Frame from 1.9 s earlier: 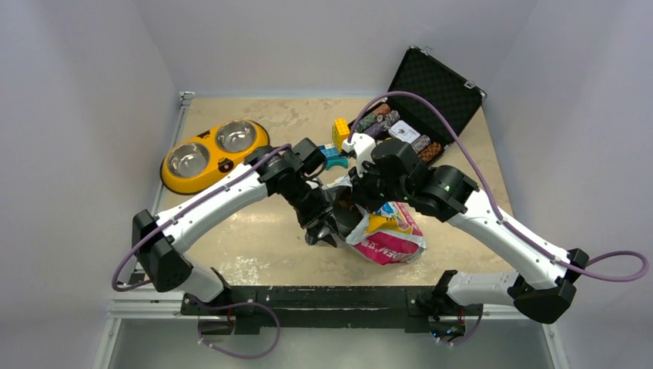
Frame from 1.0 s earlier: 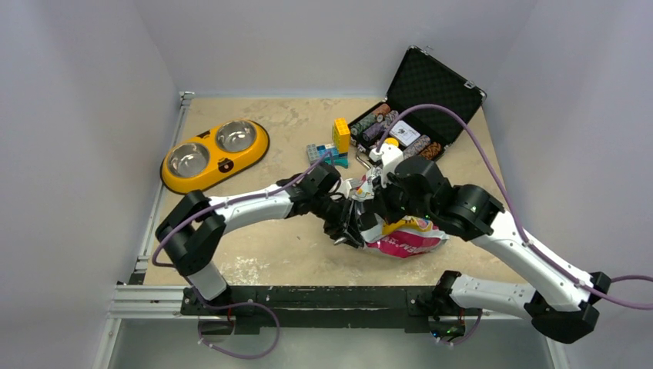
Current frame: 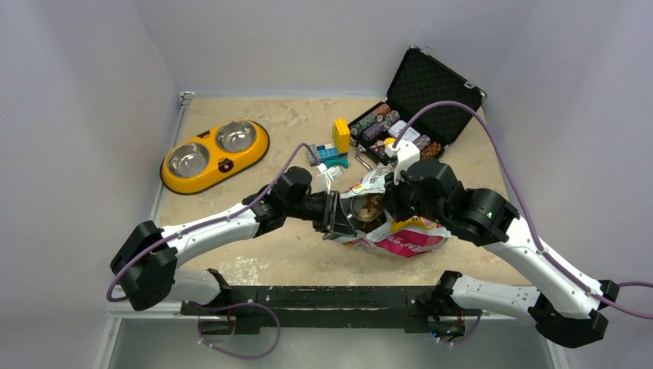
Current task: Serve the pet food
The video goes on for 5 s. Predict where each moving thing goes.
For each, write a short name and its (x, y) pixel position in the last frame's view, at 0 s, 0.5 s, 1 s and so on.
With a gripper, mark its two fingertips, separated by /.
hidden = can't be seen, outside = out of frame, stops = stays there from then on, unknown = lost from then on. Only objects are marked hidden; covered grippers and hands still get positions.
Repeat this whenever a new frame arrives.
metal scoop: (362, 213) (362, 217) (357, 218) (345, 223) (333, 215) (310, 188) (278, 147) (247, 111) (244, 124) (242, 136) (241, 139)
robot's left gripper: (353, 232)/(356, 232) (354, 239)/(355, 237) (349, 241)/(349, 239) (330, 258)/(331, 256) (317, 264)/(317, 263) (324, 205)/(324, 203) (310, 143)/(311, 139) (264, 129)/(264, 124) (261, 140)/(260, 136) (258, 146)/(257, 142) (258, 147)/(256, 143)
robot's right gripper: (381, 202)/(381, 202) (389, 201)/(389, 201) (389, 200)/(389, 200) (387, 197)/(387, 197) (390, 187)/(390, 187) (390, 194)/(390, 194) (391, 200)/(391, 200) stops

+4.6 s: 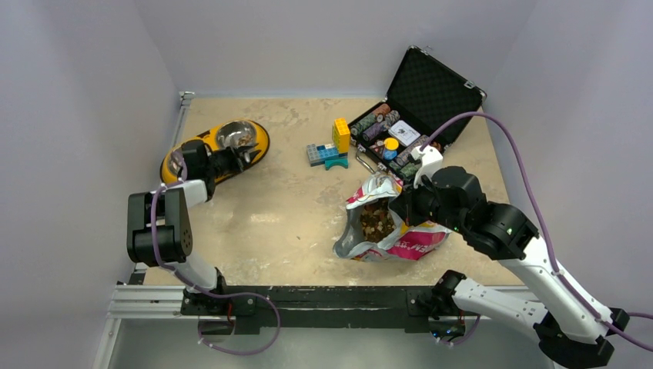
metal scoop: (242, 140) (241, 139) (240, 139) (237, 138) (231, 133) (240, 138) (301, 208) (319, 218) (339, 212) (353, 214) (366, 213)
robot's left gripper: (259, 149)/(257, 145) (257, 146)/(256, 142) (257, 130)/(255, 125) (254, 130)/(252, 126) (249, 122)/(248, 118) (259, 137)/(260, 132) (289, 243)/(293, 241) (308, 250)/(313, 248) (331, 241)/(336, 238) (370, 234)/(373, 231) (380, 234)/(382, 230)
robot's right gripper: (391, 204)/(391, 204) (392, 203)/(392, 203) (393, 201)/(393, 201) (394, 200)/(394, 200) (395, 201)/(395, 201) (393, 198)/(393, 198) (387, 192)/(387, 192) (375, 187)/(375, 187) (373, 191)/(373, 191) (375, 190)/(375, 190) (387, 196)/(387, 196)

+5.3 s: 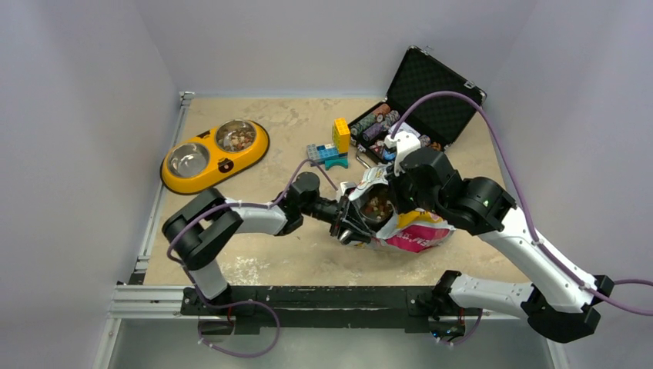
metal scoop: (370, 213) (361, 216) (355, 217) (355, 213) (352, 209) (349, 207) (336, 209) (322, 156) (271, 119) (221, 115) (207, 137)
robot's left gripper: (371, 238)/(372, 234) (353, 249)/(356, 246) (343, 253)/(345, 251) (341, 251)/(343, 250) (347, 244)/(348, 242) (345, 242)/(346, 239) (328, 252)/(329, 249) (325, 201)/(325, 198) (288, 144)/(288, 140) (235, 138)/(234, 134) (222, 159)/(221, 155)
robot's right gripper: (387, 194)/(387, 194) (384, 192)/(384, 192) (387, 185)/(387, 185) (390, 180)/(390, 180) (389, 180)/(389, 180) (391, 178)/(391, 178) (398, 157)/(398, 157) (406, 168)/(406, 168) (403, 175)/(403, 175) (398, 179)/(399, 179) (396, 182)/(396, 182)

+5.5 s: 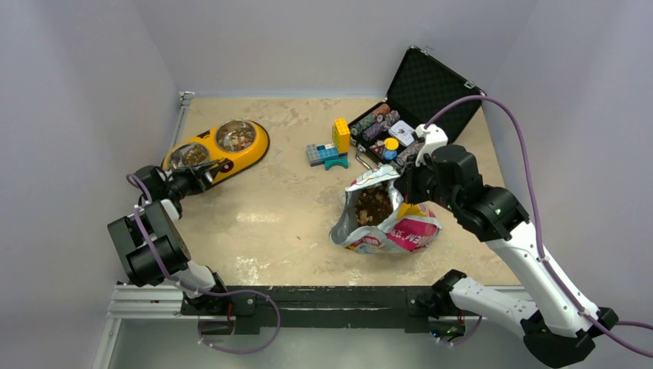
metal scoop: (193, 160) (192, 160) (191, 160) (191, 159) (190, 159) (186, 156) (193, 157) (247, 191) (266, 195) (264, 195) (259, 214)
robot's left gripper: (220, 165)/(218, 161) (219, 167)/(216, 163) (215, 163)/(212, 159) (210, 154)/(208, 151) (204, 142)/(201, 139) (202, 137)/(200, 134) (214, 144)/(213, 139) (273, 202)/(276, 198) (266, 226)/(270, 224) (251, 222)/(270, 213) (266, 218)/(287, 213)

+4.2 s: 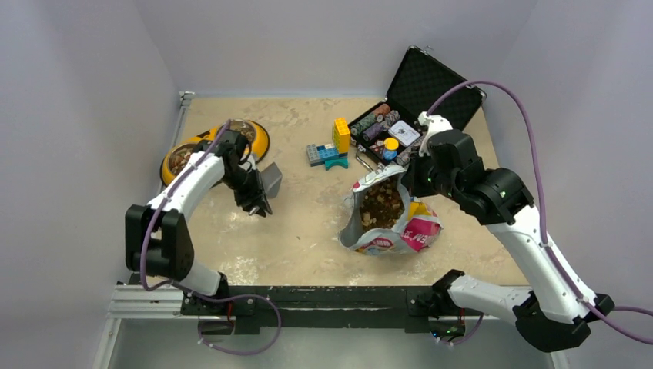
pet food bag: (390, 214) (391, 218) (392, 218) (394, 217) (375, 216) (316, 216) (298, 216) (299, 215) (300, 217) stops
metal scoop: (267, 184) (262, 204) (258, 213) (260, 214) (261, 214) (245, 219) (225, 228) stops
robot's left gripper: (266, 215)/(271, 213) (239, 223)/(259, 216) (303, 214)/(327, 213) (352, 210)/(373, 207) (351, 201)/(351, 201) (266, 205)/(266, 205) (263, 208)/(263, 208) (250, 204)/(254, 201) (235, 228)/(246, 191) (260, 227)/(264, 190) (266, 224)/(270, 196)
robot's right gripper: (404, 179)/(404, 179) (409, 184)/(409, 184) (401, 181)/(401, 181) (400, 179)/(400, 179) (390, 185)/(390, 185) (324, 226)/(343, 199) (319, 241)/(328, 211) (331, 214)/(331, 214) (337, 213)/(337, 213) (337, 217)/(338, 216) (341, 216)/(341, 216)

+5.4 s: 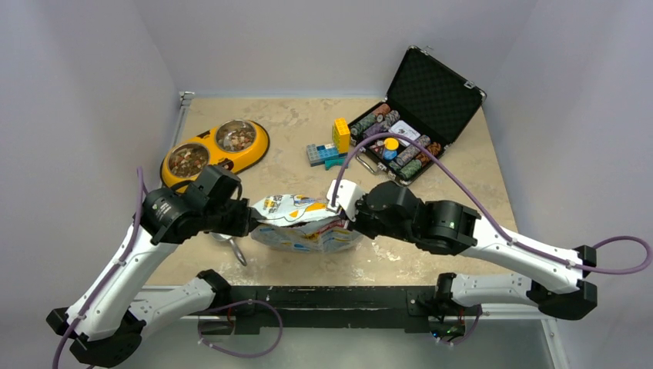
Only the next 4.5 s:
robot's left gripper: (260, 218)/(260, 218) (263, 218)/(263, 218) (260, 221)/(260, 221) (260, 221)/(260, 221) (260, 220)/(260, 220) (259, 221)/(259, 221) (252, 227)/(254, 212) (248, 235)/(249, 222) (251, 203)/(251, 203) (271, 163)/(271, 163)
robot's right gripper: (348, 213)/(348, 213) (317, 227)/(321, 196) (289, 243)/(290, 211) (300, 244)/(304, 209) (317, 247)/(322, 214) (337, 240)/(344, 209) (338, 228)/(338, 227) (337, 231)/(337, 230) (347, 222)/(347, 222) (354, 222)/(354, 221)

